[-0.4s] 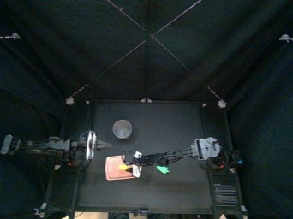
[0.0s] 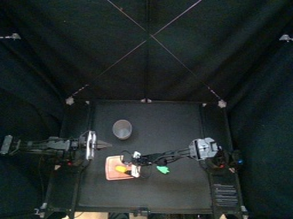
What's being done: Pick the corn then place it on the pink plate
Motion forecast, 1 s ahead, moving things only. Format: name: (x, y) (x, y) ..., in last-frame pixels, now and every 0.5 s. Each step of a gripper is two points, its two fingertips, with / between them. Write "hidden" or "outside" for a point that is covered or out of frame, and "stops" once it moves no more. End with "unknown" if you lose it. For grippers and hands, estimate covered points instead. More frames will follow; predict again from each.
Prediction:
right gripper: (124, 172)/(124, 162) (131, 160)/(134, 147) (157, 155)/(153, 143)

